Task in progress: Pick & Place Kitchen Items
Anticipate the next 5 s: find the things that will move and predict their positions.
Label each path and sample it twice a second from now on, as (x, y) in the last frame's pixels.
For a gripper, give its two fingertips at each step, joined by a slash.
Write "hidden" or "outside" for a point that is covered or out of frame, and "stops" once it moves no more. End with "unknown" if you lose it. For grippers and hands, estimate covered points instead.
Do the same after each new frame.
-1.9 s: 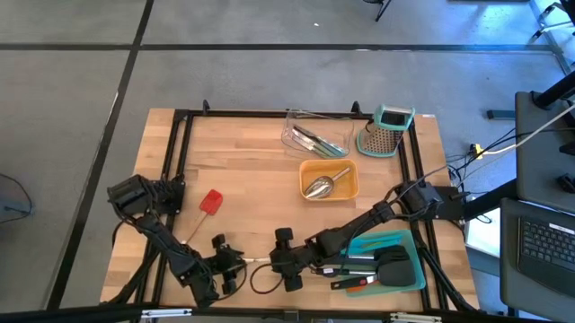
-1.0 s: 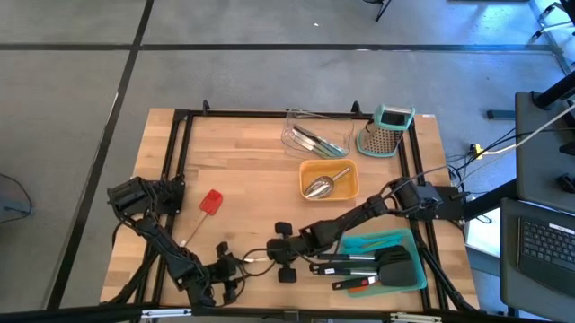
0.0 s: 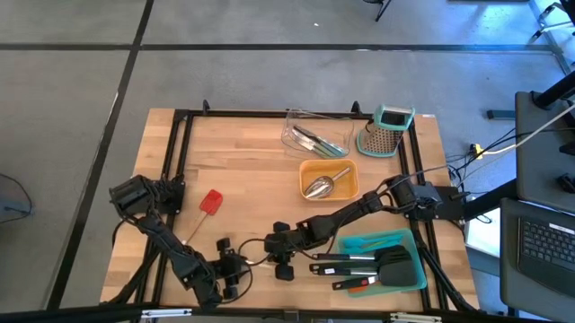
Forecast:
robot's left gripper: (247, 260)/(248, 271) (247, 259)/(249, 269) (246, 262)/(248, 270) (249, 259)/(251, 264) (250, 259)/(252, 263) (251, 260)/(253, 264) (252, 270)/(253, 275) (258, 260)/(259, 268) (253, 258)/(254, 266) stops
robot's right gripper: (271, 258)/(271, 256) (270, 266)/(269, 264) (268, 264)/(266, 253) (274, 269)/(272, 254) (277, 265)/(276, 251) (274, 255)/(274, 251) (275, 261)/(275, 258) (275, 261)/(275, 259) (276, 264)/(276, 261) (276, 271)/(275, 268) (275, 270)/(272, 263)

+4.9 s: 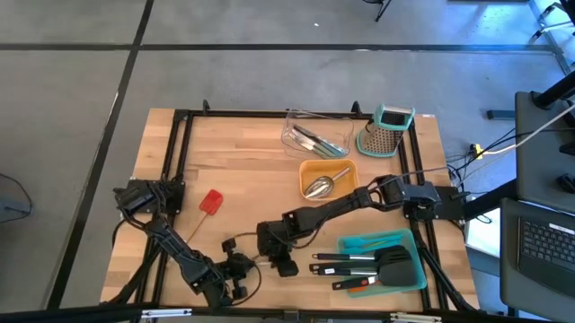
utensil with orange handle: (257, 263) (258, 261) (262, 253) (272, 237) (293, 184) (314, 135) (325, 132) (325, 136) (323, 139) stops
robot's left gripper: (250, 260)/(251, 261) (253, 264)/(253, 264) (253, 267)/(253, 269) (237, 258)/(241, 270) (237, 260)/(240, 273) (235, 269)/(238, 282) (235, 271)/(239, 284) (238, 270)/(241, 283) (243, 268)/(247, 281) stops
robot's right gripper: (275, 270)/(273, 264) (270, 260)/(268, 254) (271, 265)/(271, 264) (273, 246)/(273, 245) (275, 203)/(275, 202) (302, 140)/(302, 140) (326, 133)/(326, 133) (319, 139)/(320, 139) (324, 143)/(324, 143) (322, 145)/(326, 140) (307, 133)/(313, 123)

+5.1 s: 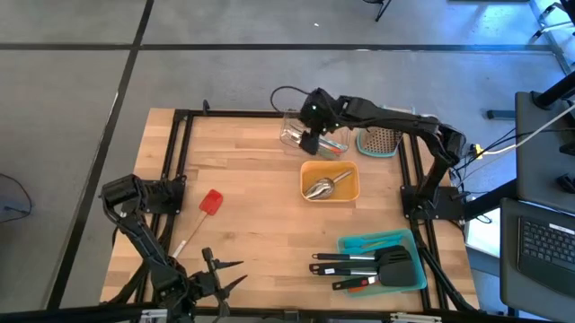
red spatula with wooden handle: (198, 223) (198, 223) (198, 223) (198, 223) (198, 224) (199, 224) (200, 225) (210, 228) (241, 235) (258, 229) (259, 224)
robot's left gripper: (244, 264)/(248, 276) (251, 282)/(252, 289) (197, 247)/(198, 250) (188, 226)/(191, 229) (193, 223)/(197, 227) (198, 225)/(204, 232) (201, 226)/(204, 229) (209, 226)/(211, 230) (243, 237)/(243, 237) (247, 243)/(247, 243) (253, 240)/(253, 240)
robot's right gripper: (300, 136)/(305, 126) (290, 181)/(290, 169) (295, 211)/(292, 198) (295, 213)/(292, 200) (292, 214)/(289, 200) (292, 214)/(289, 201) (292, 216)/(290, 203) (291, 223)/(289, 210) (283, 225)/(281, 212) (285, 230)/(284, 218) (285, 230)/(283, 218)

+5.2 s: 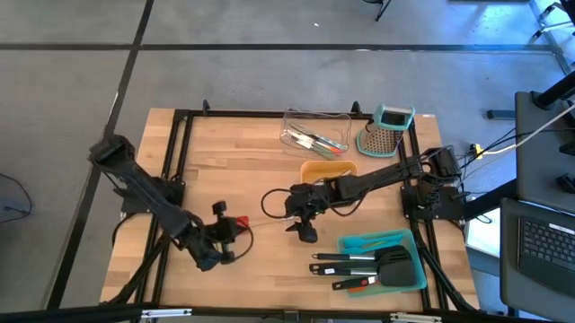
robot's left gripper: (247, 230)/(247, 230) (244, 228)/(245, 230) (245, 226)/(246, 234) (249, 229)/(250, 236) (250, 229)/(251, 237) (258, 219)/(258, 226) (264, 226)/(263, 236) (262, 217)/(262, 224) (260, 231)/(260, 232) (258, 239)/(258, 239) (260, 239)/(260, 240)
robot's right gripper: (286, 231)/(284, 219) (282, 233)/(280, 220) (282, 224)/(282, 212) (281, 221)/(281, 212) (281, 224)/(282, 219) (284, 232)/(284, 228) (286, 237)/(286, 234) (285, 239)/(285, 236) (280, 238)/(279, 232) (279, 244)/(276, 234) (280, 239)/(280, 238)

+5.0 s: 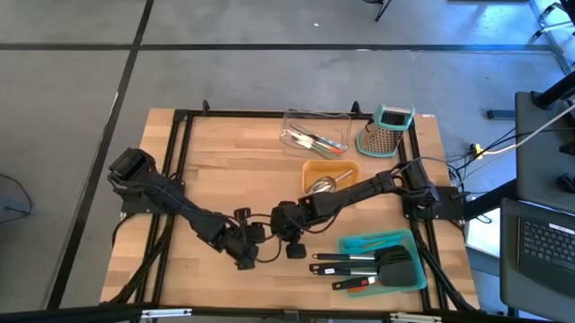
red spatula with wooden handle: (257, 233) (251, 237) (254, 233) (279, 235) (322, 248) (347, 260) (349, 267) (345, 267) (331, 266) (321, 266) (319, 267)
robot's left gripper: (260, 239)/(260, 240) (257, 244)/(257, 253) (226, 248)/(227, 260) (218, 255)/(221, 265) (248, 237)/(252, 246) (265, 236)/(268, 241) (299, 276)/(299, 282) (330, 263)/(330, 277) (306, 269)/(311, 286) (315, 257)/(320, 275) (322, 256)/(325, 270)
robot's right gripper: (280, 239)/(280, 238) (277, 245)/(277, 245) (271, 235)/(271, 235) (292, 233)/(291, 233) (314, 261)/(314, 260) (323, 265)/(323, 264) (327, 273)/(327, 272) (327, 273)/(327, 273) (323, 272)/(322, 271) (310, 270)/(310, 270) (308, 271)/(307, 271)

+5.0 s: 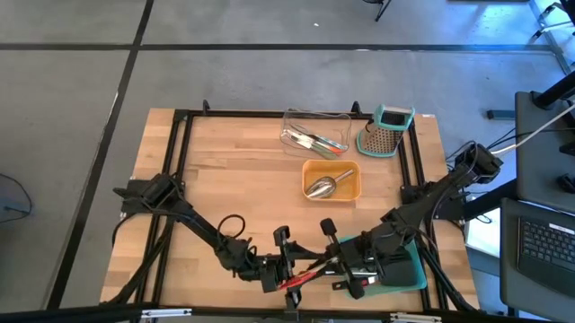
red spatula with wooden handle: (320, 267) (314, 266) (306, 268) (290, 259) (291, 252) (294, 248) (297, 246) (298, 244) (301, 237) (316, 208) (336, 200)
robot's left gripper: (322, 256)/(325, 271) (325, 259)/(326, 260) (323, 259)/(324, 259) (308, 249)/(308, 249) (304, 250)/(304, 250) (306, 250)/(306, 251) (308, 249)/(308, 250) (309, 245)/(309, 246) (290, 240)/(292, 254) (280, 269)/(280, 284) (309, 251)/(310, 263)
robot's right gripper: (308, 271)/(308, 271) (305, 265)/(305, 264) (311, 267)/(307, 254) (325, 265)/(320, 248) (321, 258)/(317, 238) (317, 259)/(313, 239) (307, 253)/(304, 233) (305, 243)/(304, 240) (305, 239)/(304, 236) (327, 206)/(327, 202) (374, 211)/(375, 207)

